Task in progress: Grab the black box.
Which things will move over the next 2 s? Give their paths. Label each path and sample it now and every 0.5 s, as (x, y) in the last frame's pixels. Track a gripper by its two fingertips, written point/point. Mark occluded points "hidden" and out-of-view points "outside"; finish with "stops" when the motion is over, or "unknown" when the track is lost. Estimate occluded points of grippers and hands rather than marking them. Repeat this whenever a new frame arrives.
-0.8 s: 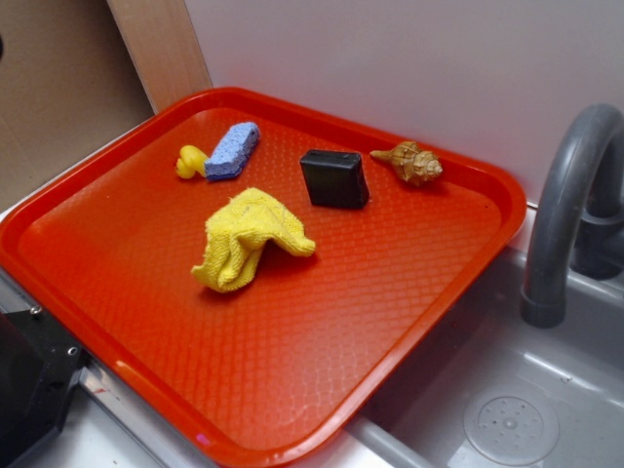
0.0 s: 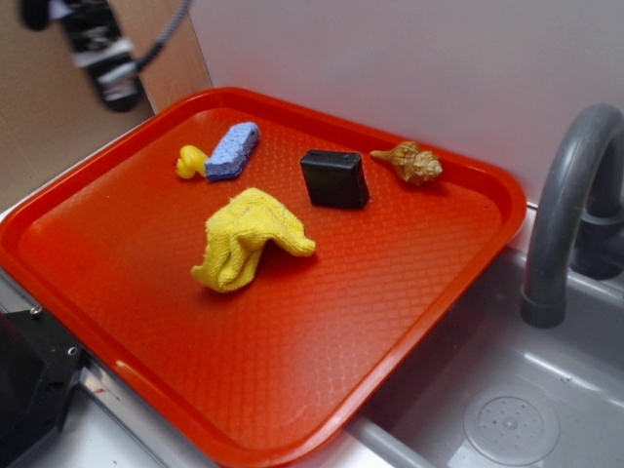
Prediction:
robot's right gripper: (98, 52)/(124, 88) (262, 93)/(262, 132) (330, 151)/(313, 192) (356, 180)/(339, 229) (344, 174)/(335, 206)

